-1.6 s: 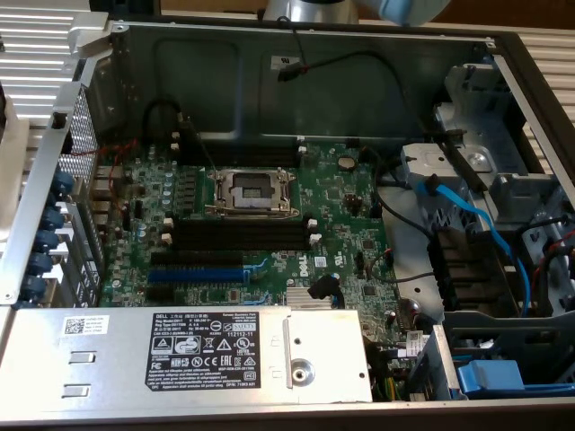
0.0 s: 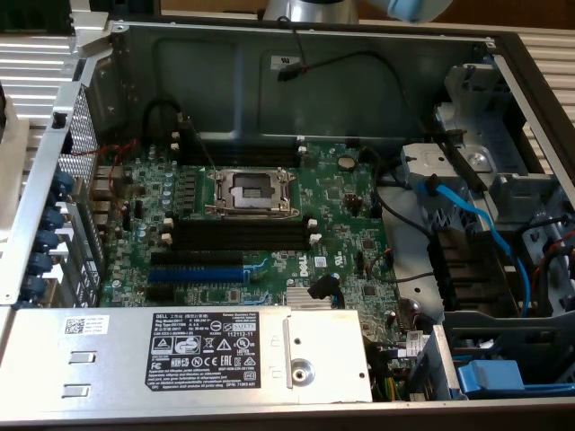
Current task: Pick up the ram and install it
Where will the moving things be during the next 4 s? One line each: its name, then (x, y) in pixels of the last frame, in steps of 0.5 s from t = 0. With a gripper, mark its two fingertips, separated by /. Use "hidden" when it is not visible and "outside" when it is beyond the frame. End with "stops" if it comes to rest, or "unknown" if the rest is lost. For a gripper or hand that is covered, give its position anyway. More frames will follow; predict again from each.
green RAM stick: (0, 12) (4, 13) (11, 13) (28, 14) (46, 15) (74, 17) (104, 22) (138, 28) (175, 34)
gripper: outside outside outside (20, 8)/(19, 9) (40, 10)/(40, 11) (69, 13)/(69, 15) (97, 16)/(97, 17) (129, 22)/(130, 23) (172, 28)/(172, 30)

